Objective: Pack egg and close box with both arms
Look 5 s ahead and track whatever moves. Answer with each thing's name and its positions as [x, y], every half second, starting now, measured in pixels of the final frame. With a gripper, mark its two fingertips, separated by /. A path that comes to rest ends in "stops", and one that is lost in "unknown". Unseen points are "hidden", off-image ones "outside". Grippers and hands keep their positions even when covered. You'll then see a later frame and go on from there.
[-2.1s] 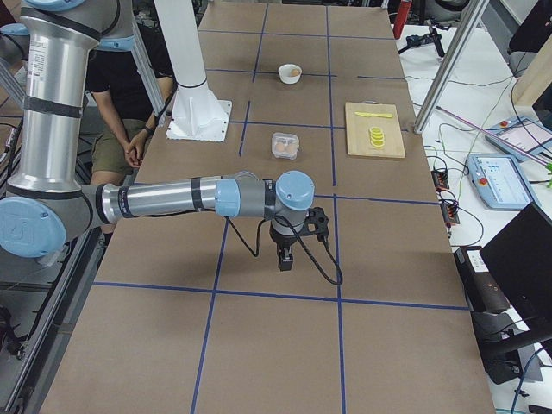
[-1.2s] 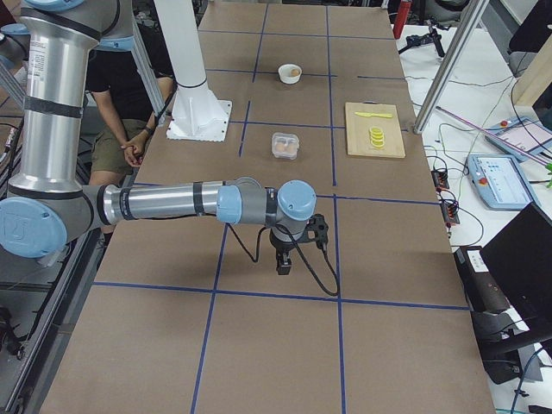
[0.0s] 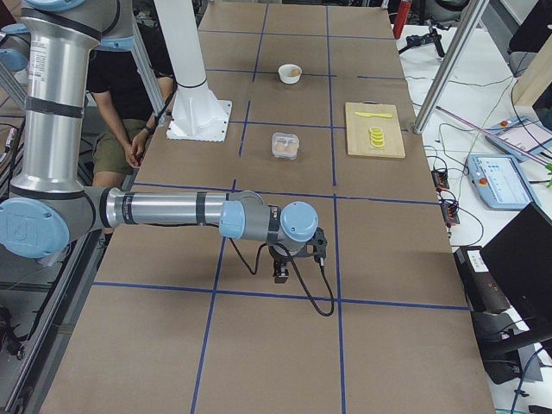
robot's left gripper: outside outside outside [320, 6]/[314, 13] [315, 32]/[307, 38] [303, 57]/[294, 63] [297, 68]/[288, 73] [296, 70]/[287, 75] [297, 72]/[288, 76] stops
robot's right gripper: [275, 247]/[277, 276] [277, 248]/[278, 277] [284, 245]/[286, 273] stops

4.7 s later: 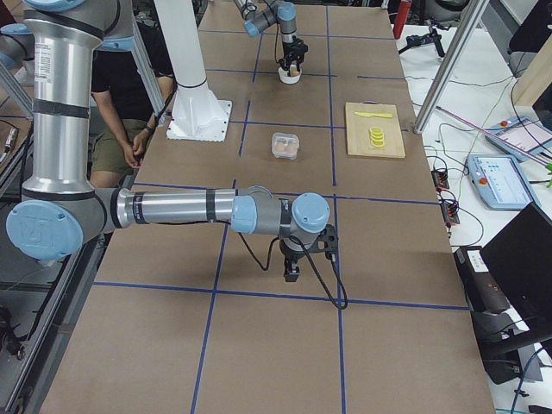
brown egg: [294, 73] [294, 73] [296, 71] [299, 73] [296, 96] [292, 119] [290, 127] [287, 131] [285, 136] [283, 138] [282, 140]
robot's left gripper: [297, 75]/[289, 79] [297, 76]/[289, 80] [298, 74]/[291, 77] [301, 70]/[294, 74] [297, 92]/[291, 95] [291, 121]/[286, 123] [291, 133]/[287, 135] [286, 136]/[282, 138] [283, 137]/[279, 139] [285, 132]/[278, 136] [294, 107]/[287, 110]
robot's right gripper: [286, 247]/[287, 275] [286, 247]/[287, 275] [286, 246]/[287, 275] [287, 242]/[290, 270] [289, 236]/[291, 264] [287, 227]/[290, 255] [286, 221]/[289, 249] [285, 221]/[288, 249] [285, 221]/[288, 249] [285, 218]/[287, 246] [293, 192]/[292, 216]

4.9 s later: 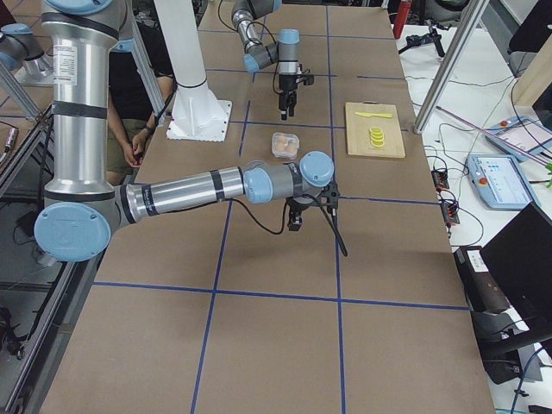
robot's left gripper: [293, 112]/[286, 115] [306, 82]/[298, 85] [315, 71]/[306, 75] [322, 58]/[313, 62] [326, 30]/[316, 38] [322, 1]/[315, 9] outside/[302, 5] outside stops
robot's right gripper: [293, 195]/[292, 219] [288, 162]/[284, 182] [286, 127]/[280, 145] [306, 121]/[298, 140] [313, 163]/[309, 186] [306, 223]/[307, 251] [293, 247]/[296, 277] [289, 250]/[292, 280] [286, 252]/[288, 282] stops

